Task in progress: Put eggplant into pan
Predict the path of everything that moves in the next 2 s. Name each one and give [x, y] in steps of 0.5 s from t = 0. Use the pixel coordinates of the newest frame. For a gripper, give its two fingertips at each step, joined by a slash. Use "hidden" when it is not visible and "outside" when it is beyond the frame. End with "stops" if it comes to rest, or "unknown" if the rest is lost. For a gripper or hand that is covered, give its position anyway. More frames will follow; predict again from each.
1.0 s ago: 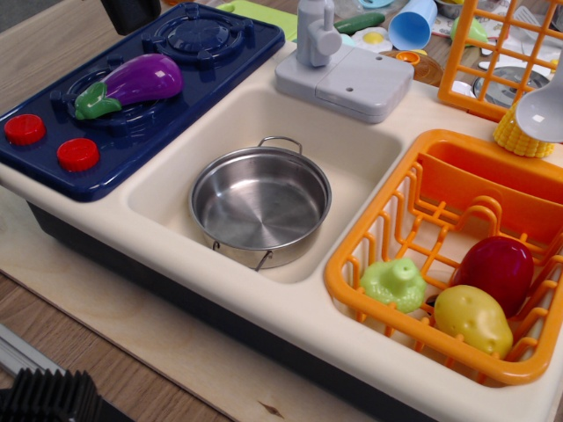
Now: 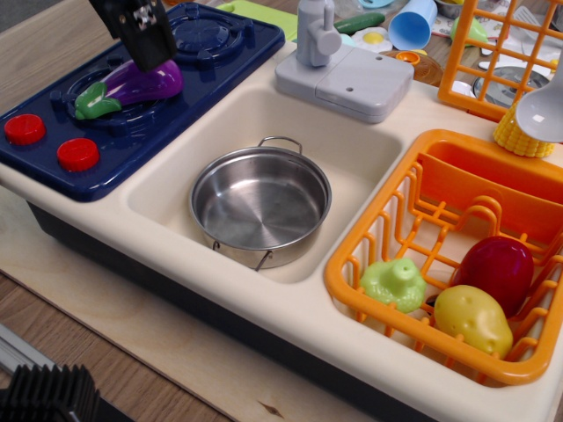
purple toy eggplant: [135, 84] [135, 84] [135, 86] [161, 109] [188, 103]
black robot gripper: [157, 63]/[121, 33] [157, 90]/[124, 58] [160, 98]/[133, 71] [190, 117]/[162, 89] [221, 111]/[190, 83]

